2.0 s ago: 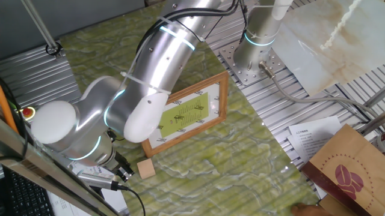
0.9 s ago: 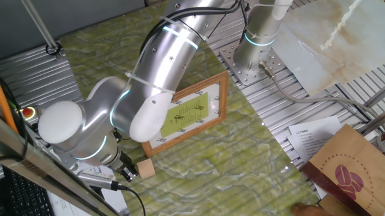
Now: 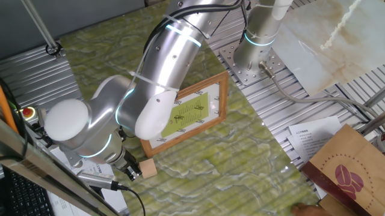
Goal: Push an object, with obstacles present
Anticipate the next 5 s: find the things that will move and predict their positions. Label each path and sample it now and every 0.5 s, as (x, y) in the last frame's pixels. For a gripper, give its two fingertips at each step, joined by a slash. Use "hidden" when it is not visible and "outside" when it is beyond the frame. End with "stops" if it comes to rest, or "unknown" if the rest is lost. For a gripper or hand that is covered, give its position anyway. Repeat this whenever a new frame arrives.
small wooden block: (148, 169) (151, 167) (154, 166) (155, 166) (156, 166) (156, 166) (156, 166) (158, 165) (162, 164) (167, 162) (172, 161)
gripper: (139, 171)/(139, 171) (140, 172)/(140, 172) (143, 169)/(143, 169) (145, 167)/(145, 167) (146, 166)/(146, 166) (146, 166)/(146, 166) (146, 166)/(146, 166) (146, 167)/(146, 167) (151, 167)/(151, 167) (156, 165)/(156, 165) (161, 162)/(161, 162)

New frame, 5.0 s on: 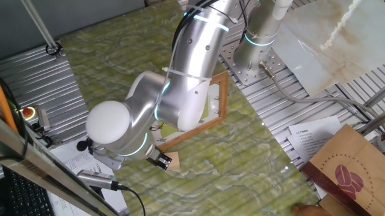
gripper: (162, 162)/(162, 162) (165, 160)/(165, 160) (165, 159)/(165, 159) (165, 158)/(165, 158) (164, 160)/(164, 160) (157, 159)/(157, 159) (135, 147)/(135, 147) (126, 138)/(126, 138) (122, 131)/(122, 131) stops

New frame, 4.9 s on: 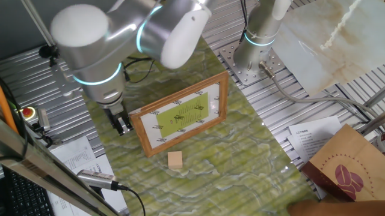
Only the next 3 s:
gripper: (124, 130)/(124, 130) (122, 132)/(122, 132) (110, 129)/(110, 129) (96, 120)/(96, 120) (93, 109)/(93, 109) (102, 99)/(102, 99) (101, 88)/(101, 88)

